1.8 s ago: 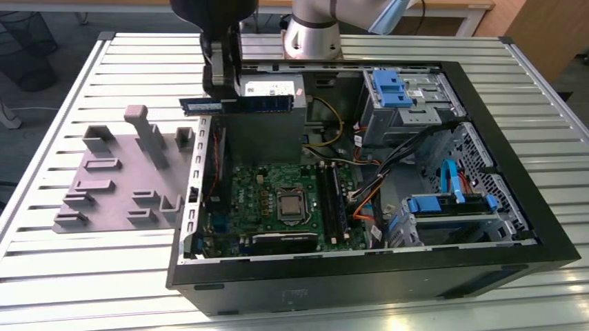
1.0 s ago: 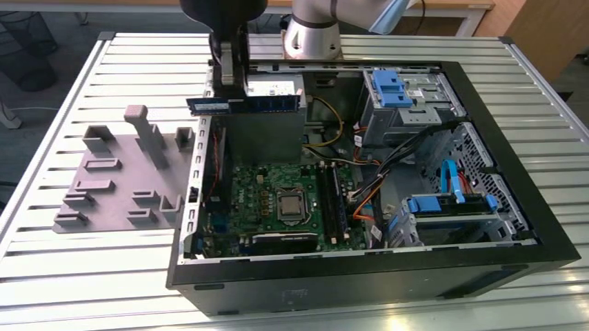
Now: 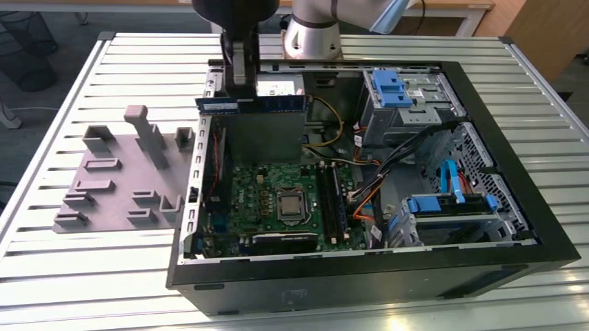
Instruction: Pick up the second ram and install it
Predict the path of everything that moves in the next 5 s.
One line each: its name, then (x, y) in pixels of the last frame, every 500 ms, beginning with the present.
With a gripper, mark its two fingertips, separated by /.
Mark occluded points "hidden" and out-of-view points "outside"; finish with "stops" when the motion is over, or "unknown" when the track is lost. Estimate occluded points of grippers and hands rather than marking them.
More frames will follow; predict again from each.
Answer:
blue RAM stick: (250, 105) (254, 105) (259, 105) (265, 105) (272, 105) (279, 105) (287, 105) (297, 105) (309, 105) (323, 104) (335, 104)
gripper: (246, 109)/(246, 111) (251, 109)/(251, 111) (255, 109)/(255, 111) (260, 109)/(260, 111) (267, 109)/(267, 111) (273, 108)/(273, 111) (279, 108)/(279, 111) (289, 108)/(289, 111) (302, 108)/(303, 110) (313, 108)/(314, 110) (326, 108)/(327, 110)

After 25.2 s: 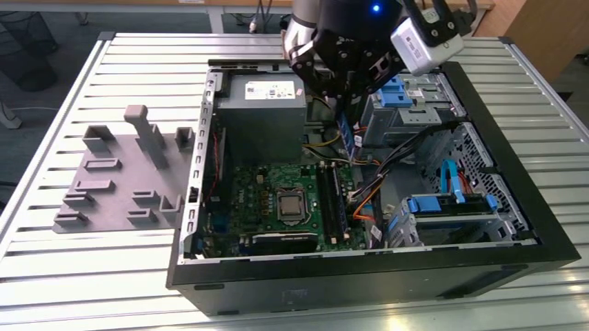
blue RAM stick: (341, 119) (341, 120) (341, 121) (341, 123) (341, 125) (341, 126) (341, 127) (341, 128) (341, 129) stops

